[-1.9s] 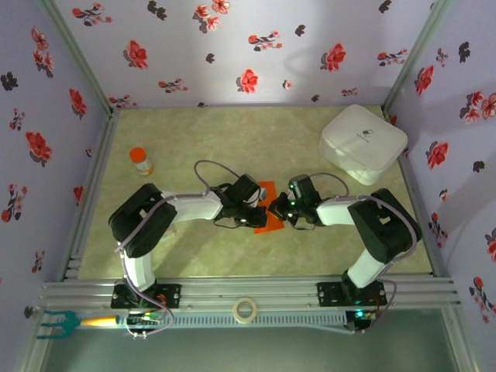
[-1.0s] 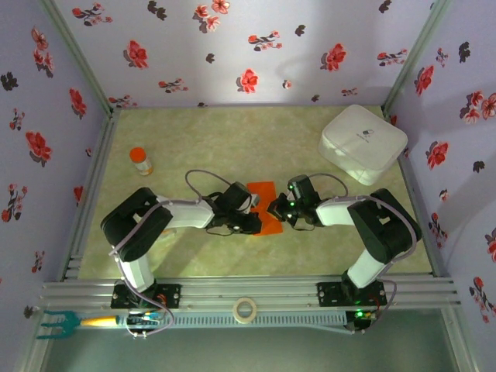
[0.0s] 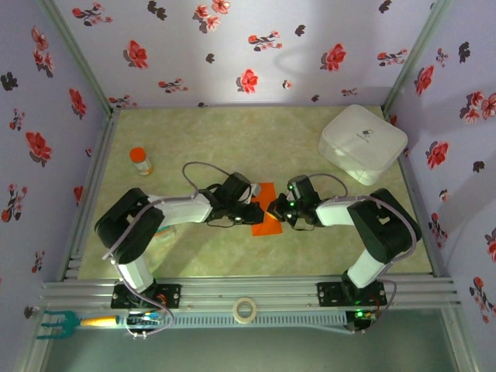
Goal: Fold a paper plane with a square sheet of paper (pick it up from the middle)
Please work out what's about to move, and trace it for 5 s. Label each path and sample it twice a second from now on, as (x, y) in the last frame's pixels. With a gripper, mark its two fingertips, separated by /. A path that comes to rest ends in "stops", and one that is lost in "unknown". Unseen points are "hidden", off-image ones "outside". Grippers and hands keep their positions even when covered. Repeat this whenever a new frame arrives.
robot's left gripper: (262, 220)/(264, 220) (261, 224)/(261, 224) (262, 224)/(262, 224) (262, 224)/(262, 224) (262, 224)/(262, 224) (262, 224)/(262, 224) (262, 224)/(262, 224) (262, 224)/(262, 224) (260, 227)/(260, 227) (262, 229)/(263, 229) (257, 233)/(258, 233)
robot's right gripper: (268, 211)/(268, 211) (269, 210)/(269, 211) (265, 214)/(265, 214) (271, 209)/(271, 209) (274, 202)/(274, 202) (270, 210)/(271, 210) (280, 203)/(280, 203) (270, 212)/(270, 213) stops

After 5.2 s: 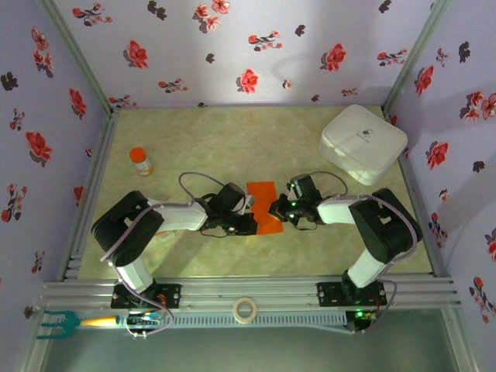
robot's left gripper: (257, 232)/(257, 232) (261, 228)/(261, 228) (261, 228)/(261, 228) (261, 228)/(261, 228) (260, 228)/(260, 228) (260, 214)/(264, 214) (258, 217)/(261, 217) stops
robot's right gripper: (270, 212)/(270, 212) (270, 212)/(270, 212) (262, 213)/(262, 213) (273, 208)/(273, 209) (279, 200)/(279, 200) (277, 211)/(279, 212) (277, 212)/(281, 215) (277, 216)/(283, 221) (275, 223)/(281, 228) (268, 216)/(277, 223) (270, 206)/(277, 213)

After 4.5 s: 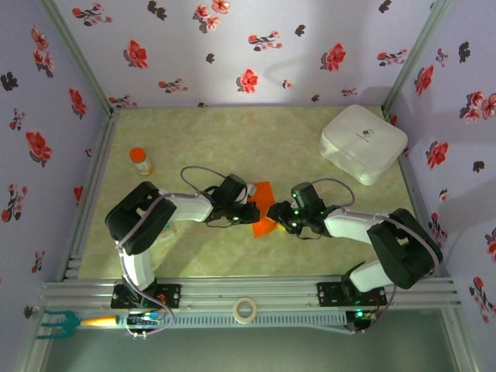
orange paper sheet: (262, 209) (262, 209) (262, 209) (265, 207) (274, 204) (282, 200) (288, 198) hidden (292, 182) (282, 195) (273, 207)
robot's left gripper: (260, 219)/(260, 219) (260, 219)/(260, 219) (260, 219)/(260, 219) (259, 219)/(260, 219) (252, 209)/(256, 209) (235, 204)/(240, 204) (217, 203)/(225, 203) (211, 203)/(219, 202) (200, 204)/(209, 203) (190, 205)/(200, 203) (211, 212)/(218, 211)
robot's right gripper: (268, 216)/(277, 223) (270, 206)/(277, 213) (271, 205)/(274, 208) (272, 206)/(272, 207) (277, 201)/(277, 201) (284, 196)/(284, 196) (293, 193)/(294, 193) (296, 182)/(297, 182) (290, 186)/(291, 186) (255, 211)/(261, 208) (284, 201)/(288, 202)

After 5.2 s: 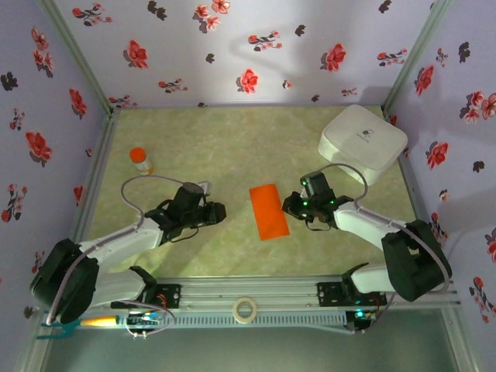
robot's left gripper: (219, 212)/(225, 211) (224, 205)/(229, 204) (223, 204)/(229, 202) (229, 209)/(235, 207) (243, 214)/(250, 212) (250, 217)/(255, 214) (254, 216)/(258, 213) (257, 217)/(261, 215) (252, 219)/(258, 216) stops

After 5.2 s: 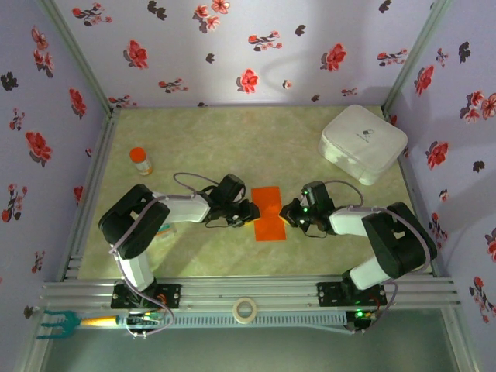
orange paper sheet: (268, 213) (267, 212) (266, 211) (264, 210) (264, 211) (263, 211) (263, 211) (262, 211) (262, 211) (263, 215) (260, 221)
robot's left gripper: (255, 220)/(260, 217) (258, 217)/(258, 217) (256, 214)/(256, 214) (255, 213)/(255, 213) (254, 214)/(254, 214) (253, 215)/(253, 215) (253, 215)/(253, 215) (253, 215)/(253, 215) (250, 214)/(254, 212) (231, 202)/(237, 198) (229, 202)/(233, 200)
robot's right gripper: (280, 215)/(281, 216) (278, 214)/(281, 216) (265, 210)/(277, 212) (254, 245)/(266, 230) (257, 238)/(268, 222) (258, 237)/(267, 224) (257, 232)/(263, 225) (258, 231)/(262, 226) (260, 229)/(260, 229) (259, 226)/(259, 226) (249, 232)/(249, 232)

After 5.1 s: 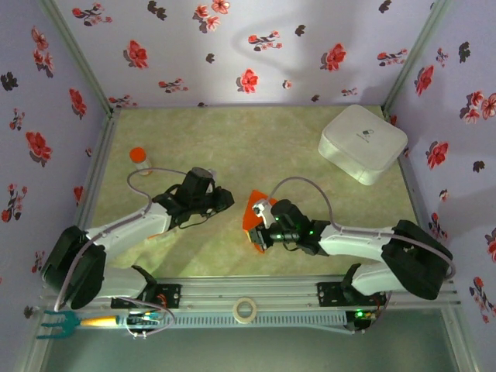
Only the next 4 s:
robot's left gripper: (229, 202)/(233, 200) (227, 198)/(229, 197) (225, 196)/(228, 195) (229, 193)/(231, 192) (236, 190)/(238, 190) (255, 202)/(256, 202) (254, 210)/(255, 210) stops

